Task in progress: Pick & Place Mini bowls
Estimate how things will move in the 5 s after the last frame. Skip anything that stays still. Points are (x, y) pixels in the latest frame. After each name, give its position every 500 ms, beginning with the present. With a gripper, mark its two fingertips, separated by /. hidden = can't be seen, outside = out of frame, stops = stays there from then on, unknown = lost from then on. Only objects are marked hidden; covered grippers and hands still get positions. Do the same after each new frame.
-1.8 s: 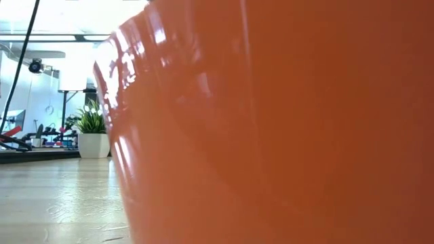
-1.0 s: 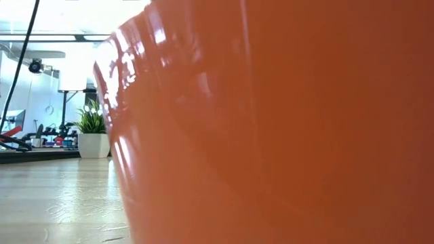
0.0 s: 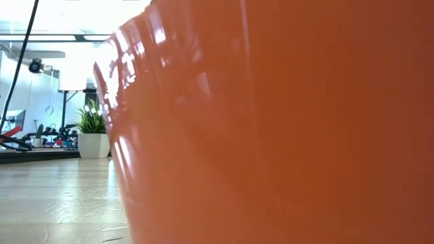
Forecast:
left gripper: outside outside outside outside outside (176, 54)/(186, 47) (155, 56)/(166, 49) (152, 52)/(164, 46) (150, 51)/(162, 45) (148, 51)/(160, 45) (146, 51)/(158, 45)

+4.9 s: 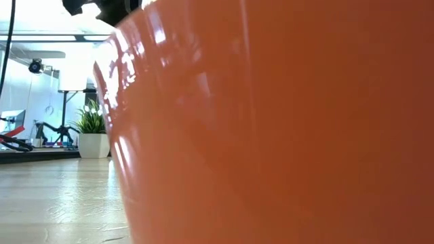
orange mini bowl: (275, 121) (275, 121) (252, 120) (217, 122) (219, 111) (224, 58) (229, 5) (240, 0) hidden (304, 3) (314, 15)
left gripper: (146, 51)/(158, 45) (145, 50)/(156, 45) outside outside outside outside (138, 30)/(149, 28) (125, 6)/(136, 5) (121, 2)/(133, 3) (123, 1)/(133, 2) outside

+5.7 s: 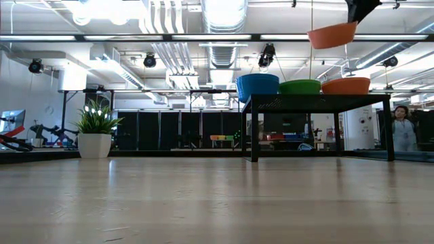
orange mini bowl: (332, 35) (339, 49) (344, 66) (345, 74) (347, 80) (347, 80) (346, 81) (346, 81) stops
left gripper: outside outside outside outside outside outside outside outside outside (125, 8)/(134, 9) (71, 35)/(77, 34)
right gripper: (349, 26)/(354, 26) (355, 38)/(359, 39) (360, 54)/(364, 54) (359, 62)/(364, 61) (356, 63)/(364, 61) (355, 60)/(363, 58) (355, 61)/(362, 60) (356, 62)/(360, 62) (357, 66)/(360, 66) (351, 62)/(354, 62) (330, 45)/(333, 45)

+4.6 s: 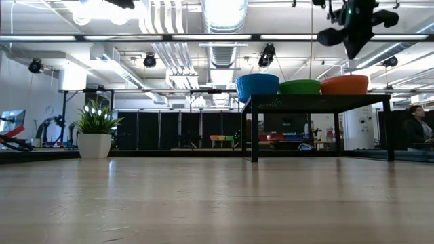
left gripper: (125, 8)/(134, 9) (57, 41)/(63, 41) (16, 61)/(21, 60) outside outside outside outside outside (162, 16)/(160, 12) stops
right gripper: (349, 60)/(352, 60) (326, 41)/(328, 41) (301, 19)/(304, 21) (284, 3)/(287, 5) (282, 2)/(285, 4) outside outside outside (252, 12)/(255, 16) (245, 0)/(248, 4) outside

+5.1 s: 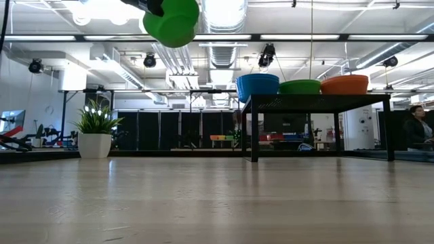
green mini bowl: (172, 20) (177, 20) (188, 28) (190, 25) (193, 24) (207, 27) (238, 30) (268, 37) (288, 53) (292, 68) (294, 74)
left gripper: (163, 16)/(161, 11) (167, 16)/(166, 11) (178, 22)/(172, 23) (180, 16)/(172, 17) (183, 10)/(175, 9) (186, 8)/(178, 4) outside outside outside outside outside
right gripper: outside outside (199, 0)/(200, 5) (204, 5)/(204, 10) (208, 11)/(208, 16) (221, 17)/(221, 21) (248, 20)/(248, 23) (278, 28)/(278, 31) (299, 45)/(298, 48) (302, 59)/(301, 62) (304, 65)/(302, 68)

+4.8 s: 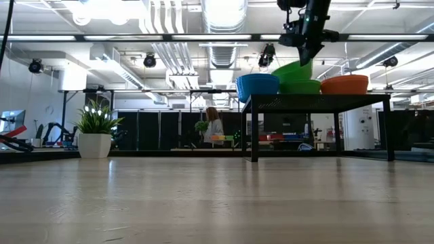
green mini bowl: (293, 73) (296, 75) (299, 84) stops
right gripper: (303, 64)/(301, 67) (305, 67)/(302, 69) (309, 68)/(302, 70) (305, 55)/(301, 56) outside outside outside outside outside outside outside

